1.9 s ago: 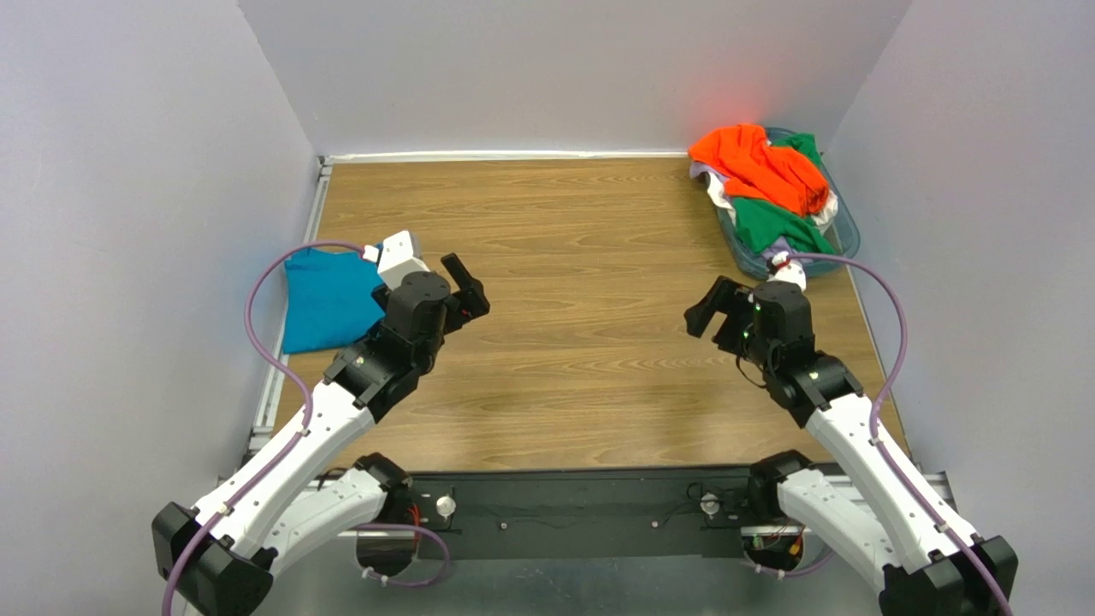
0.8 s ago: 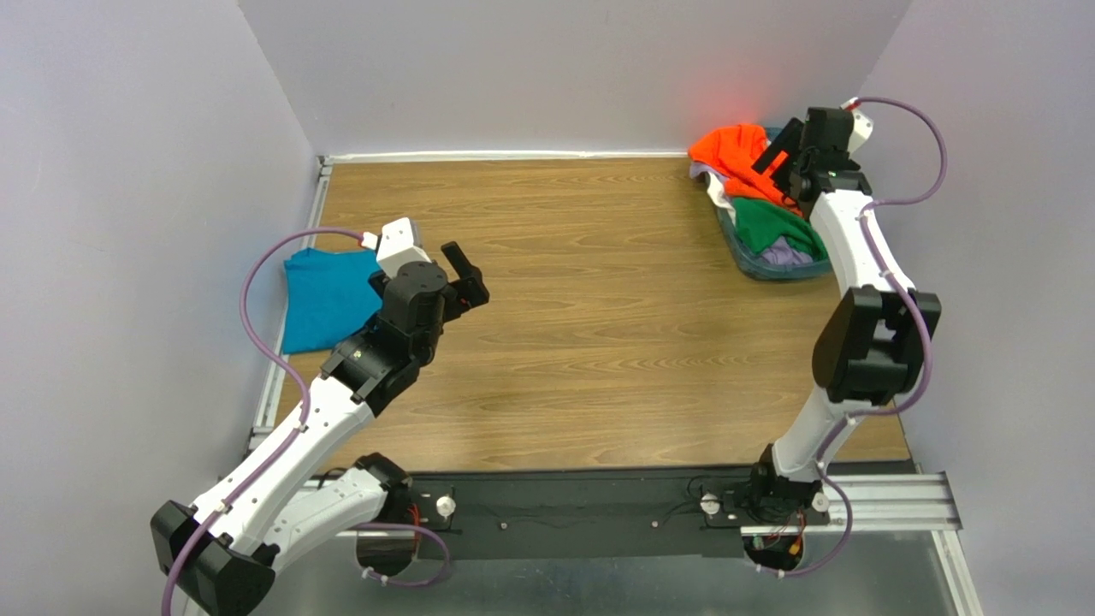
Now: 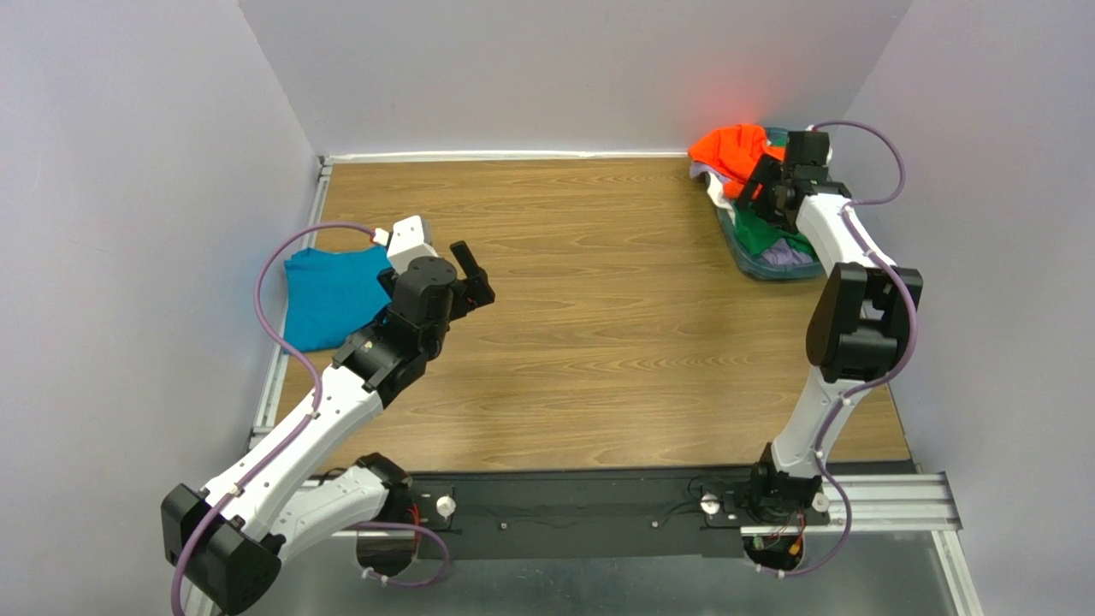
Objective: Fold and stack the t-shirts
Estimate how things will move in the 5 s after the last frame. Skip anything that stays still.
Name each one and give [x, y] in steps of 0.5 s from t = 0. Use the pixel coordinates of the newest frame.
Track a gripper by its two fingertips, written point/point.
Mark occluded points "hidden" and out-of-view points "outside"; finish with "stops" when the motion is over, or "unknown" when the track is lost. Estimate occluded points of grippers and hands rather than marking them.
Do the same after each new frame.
green t-shirt: [782, 209] [782, 209] [788, 198] [789, 178] [794, 155] [802, 133] [752, 144] [643, 253] [594, 306] [585, 315] [585, 315]
orange t-shirt: [761, 168] [760, 166] [761, 158] [766, 148] [772, 156] [781, 163] [787, 168] stops
left gripper: [414, 250]/[457, 243] [414, 250]/[457, 245] [412, 250]/[454, 243] [412, 250]/[453, 243] [412, 250]/[453, 243] [412, 250]/[453, 243] [409, 252]/[451, 245] [407, 261]/[446, 254] [426, 281]/[464, 275] [470, 307]/[493, 296] [493, 322]/[506, 311]
right gripper: [741, 205]/[761, 217] [753, 216]/[758, 219] [782, 172]/[787, 177] [804, 133]/[809, 138] [820, 89]/[825, 96] [846, 43]/[851, 52] [814, 11]/[822, 16] [674, 113]/[681, 119] [631, 219]/[659, 231] [648, 283]/[682, 297] [660, 303]/[693, 316]

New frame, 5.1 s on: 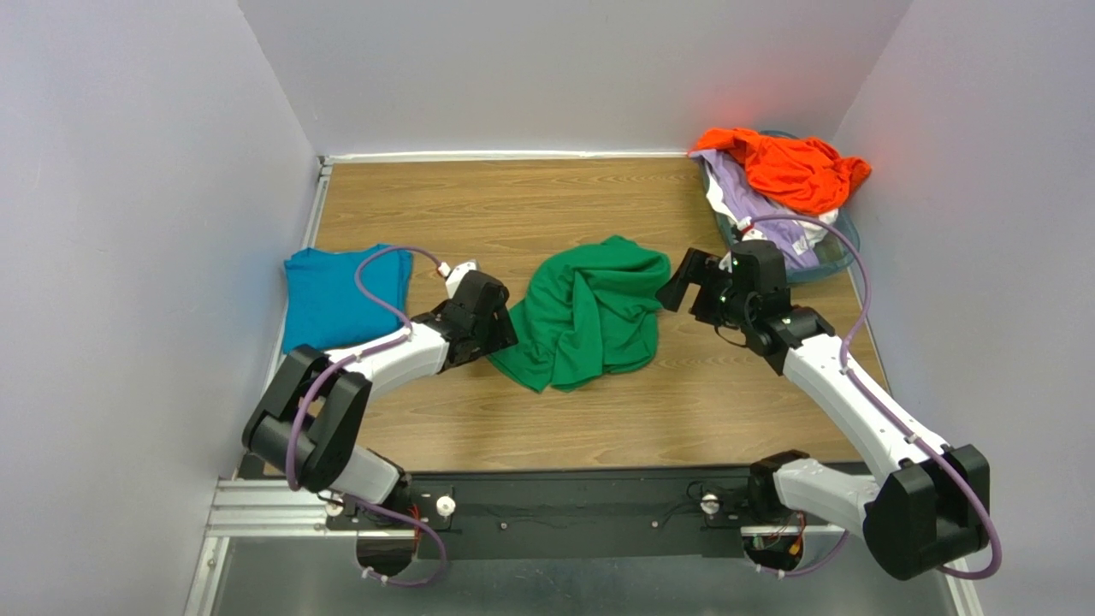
green t-shirt: [585, 315] [588, 313] [586, 308] [578, 289] [552, 241] [576, 318] [613, 335] [638, 337] [635, 332] [617, 304] [592, 274]
left gripper: [496, 325]/[508, 315] [508, 326]/[514, 321] [501, 306]/[506, 303] [481, 250]/[487, 249] [360, 183]/[367, 185] [281, 209]/[291, 212] [405, 208]/[418, 206] [415, 242]/[445, 228] [465, 253]/[495, 243] [453, 263]/[481, 251] [436, 277]/[462, 266]
right gripper: [662, 305]/[695, 318] [662, 308]/[690, 318] [656, 284]/[677, 290] [673, 254]/[678, 259] [730, 195]/[736, 202] [796, 214]/[801, 224] [700, 219]/[713, 228] [665, 308]/[696, 314] [656, 341]/[685, 346] [634, 298]/[661, 302] [622, 261]/[650, 267]

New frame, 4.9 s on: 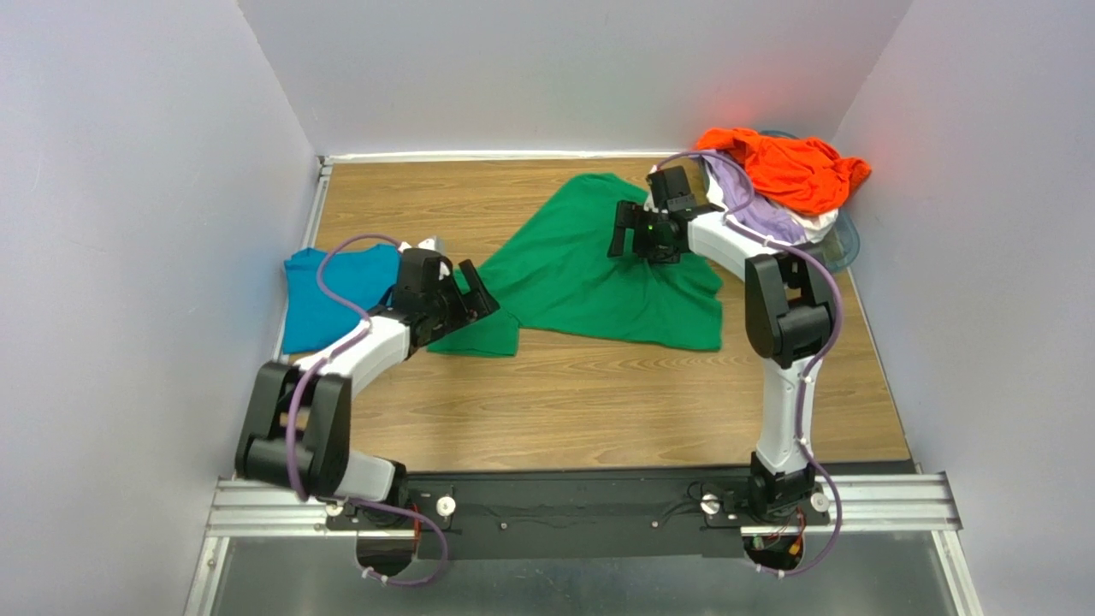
green t-shirt: [592, 274] [592, 274] [592, 274] [592, 274] [592, 274] [592, 274] [592, 274] [591, 272] [575, 240] [522, 245] [513, 350]
left gripper: [438, 274]/[465, 262] [425, 289]/[447, 286] [422, 302]/[436, 305] [433, 315]/[441, 316] [437, 319]/[442, 319] [436, 318]/[441, 318] [436, 318]/[441, 318] [435, 312]/[440, 312] [411, 203]/[416, 206] [292, 120]/[302, 124] [16, 257]/[31, 259]
right gripper: [614, 255]/[642, 260] [656, 285]/[687, 296] [684, 308]/[716, 324] [683, 309]/[714, 325] [683, 312]/[710, 326] [691, 323]/[710, 337] [696, 338]/[707, 348] [701, 338]/[707, 343] [722, 252]/[727, 259] [781, 163]/[787, 172] [879, 205]/[886, 212]

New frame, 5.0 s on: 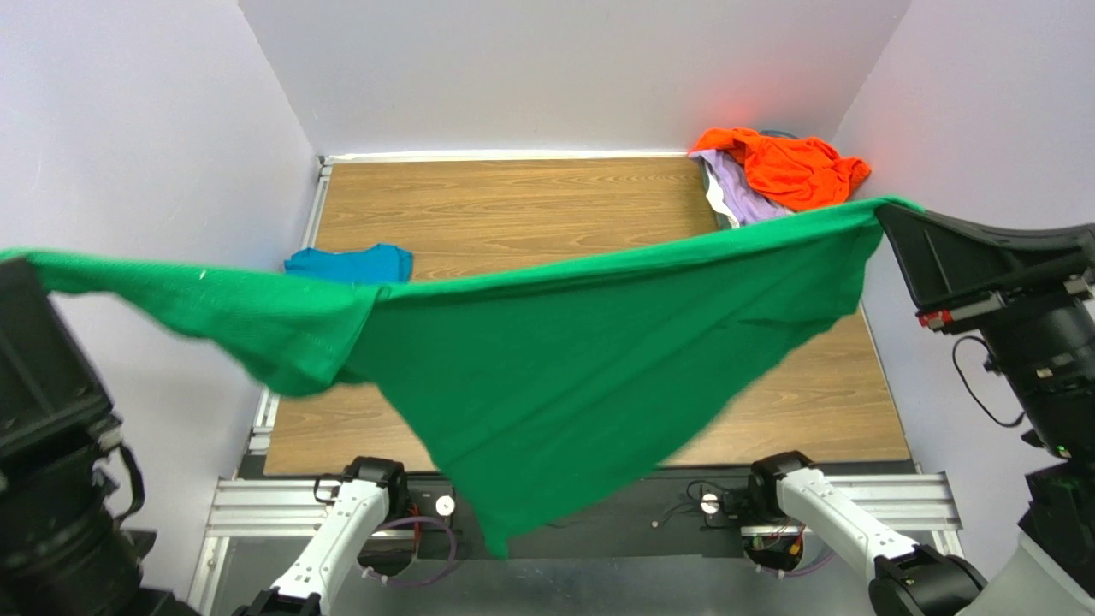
green t-shirt: [513, 351] [526, 359] [551, 378] [556, 368] [559, 350] [559, 354] [559, 364] [559, 373] stops
left gripper: [14, 258]/[29, 260] [258, 146]/[268, 149] [447, 182]/[454, 184] [476, 183]/[481, 184] [477, 163]/[482, 165] [469, 208]/[475, 210] [453, 249]/[458, 250] [436, 281]/[440, 285] [434, 326]/[437, 331] [439, 340]/[442, 345] [455, 282]/[459, 286]
right gripper: [879, 205]/[886, 212] [794, 218]/[800, 226] [709, 263]/[716, 269] [697, 260]/[703, 265] [699, 241]/[706, 246] [701, 249]/[708, 254] [708, 258]/[715, 263] [714, 264]/[721, 269] [707, 292]/[721, 296] [696, 304]/[720, 310] [604, 338]/[631, 336]

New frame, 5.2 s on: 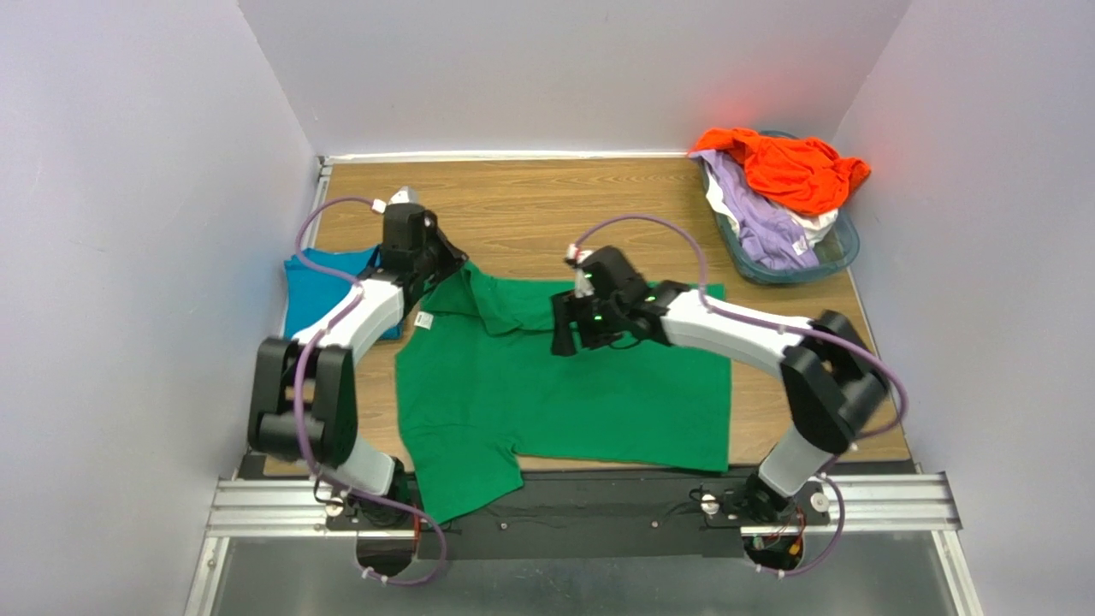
left gripper: [462, 255]/[467, 258] [469, 258]/[474, 261] [468, 265]/[473, 268] [465, 275]/[470, 279] [455, 291]/[458, 296] [440, 320]/[443, 325] [435, 344]/[438, 349] [425, 350]/[431, 351] [403, 295]/[422, 283] [421, 267]/[445, 255] [426, 273]/[452, 259]
right gripper: [561, 354]/[589, 349] [501, 350]/[516, 348] [496, 339]/[506, 340] [503, 335]/[510, 337] [504, 343]/[511, 345] [508, 359]/[515, 360] [513, 374]/[520, 374] [518, 380]/[528, 379] [515, 368]/[533, 365] [509, 370]/[525, 367] [509, 373]/[519, 372]

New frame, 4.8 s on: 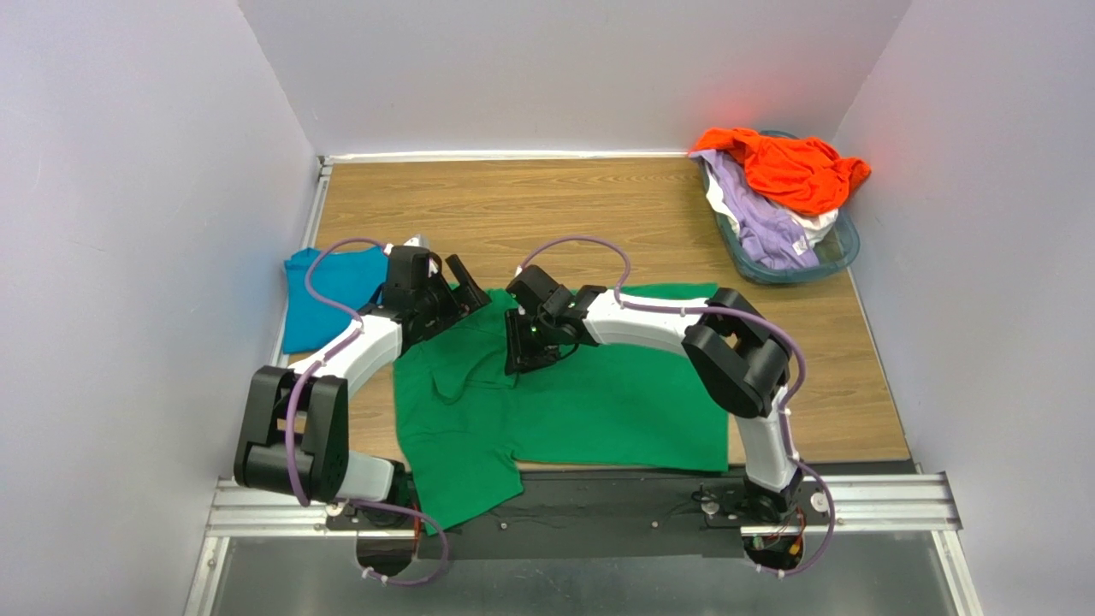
green t-shirt: [556, 387] [556, 387] [556, 387] [556, 387] [556, 387] [560, 378] [569, 358] [576, 343] stops
left gripper: [426, 270]/[452, 257] [426, 277]/[452, 264] [424, 275]/[450, 264] [420, 273]/[444, 261] [419, 269]/[445, 257] [426, 268]/[451, 254] [433, 249]/[459, 235] [436, 222]/[463, 209] [455, 273]/[486, 262] [467, 365]/[495, 353] [474, 397]/[498, 383]
right gripper: [508, 373]/[520, 371] [510, 373]/[517, 373] [517, 371]/[524, 371] [527, 366]/[553, 363] [599, 327]/[629, 331] [629, 312]/[654, 316] [649, 292]/[673, 296] [658, 276]/[683, 280] [672, 294]/[701, 304] [683, 319]/[714, 332] [683, 323]/[714, 334]

